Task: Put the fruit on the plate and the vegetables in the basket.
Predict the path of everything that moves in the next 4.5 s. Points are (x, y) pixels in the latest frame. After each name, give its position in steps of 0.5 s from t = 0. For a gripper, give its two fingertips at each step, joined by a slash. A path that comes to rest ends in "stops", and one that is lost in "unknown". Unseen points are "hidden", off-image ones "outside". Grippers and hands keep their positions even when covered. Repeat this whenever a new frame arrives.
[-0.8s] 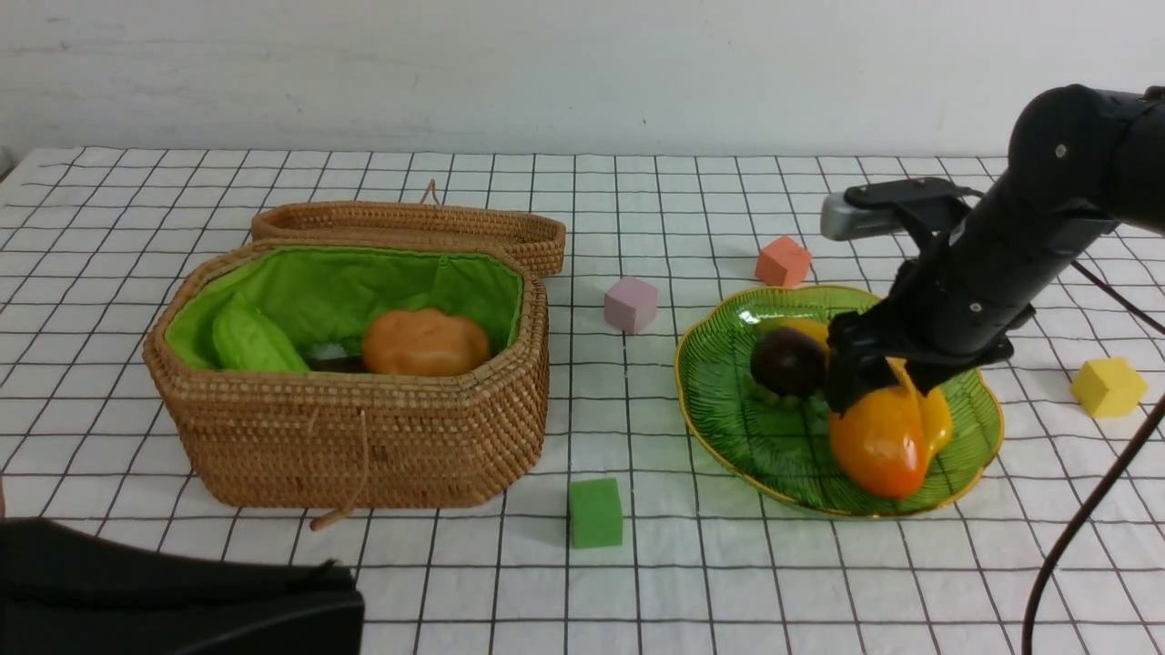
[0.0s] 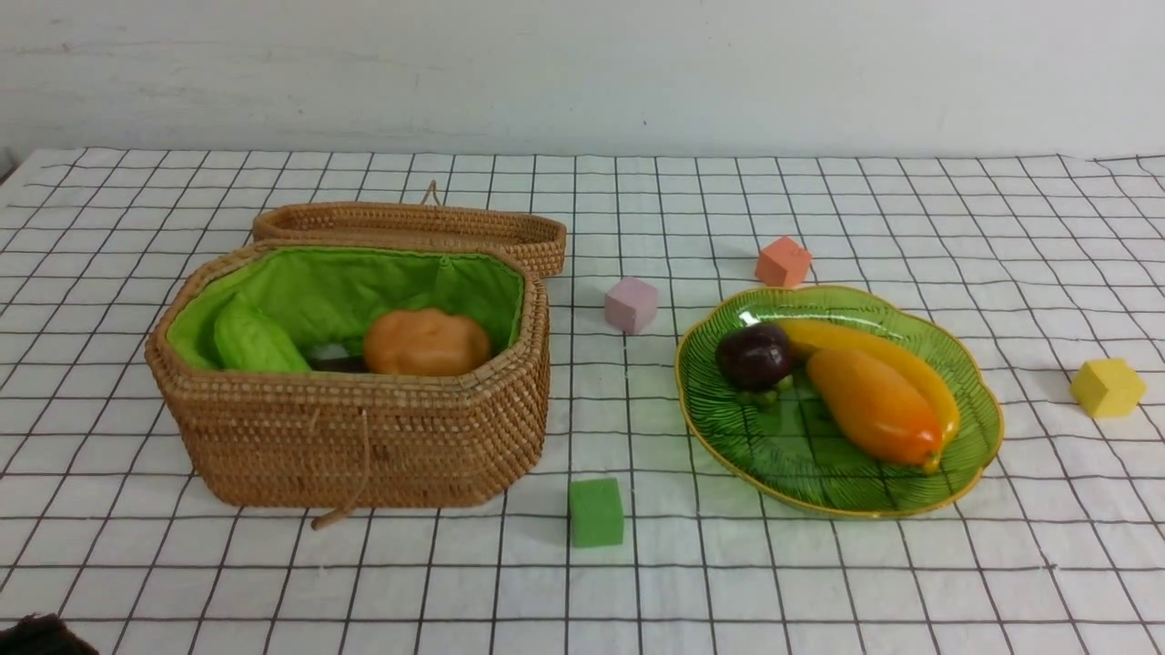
robot's left gripper: (68, 653)/(68, 653) outside outside outside outside outside outside outside stops

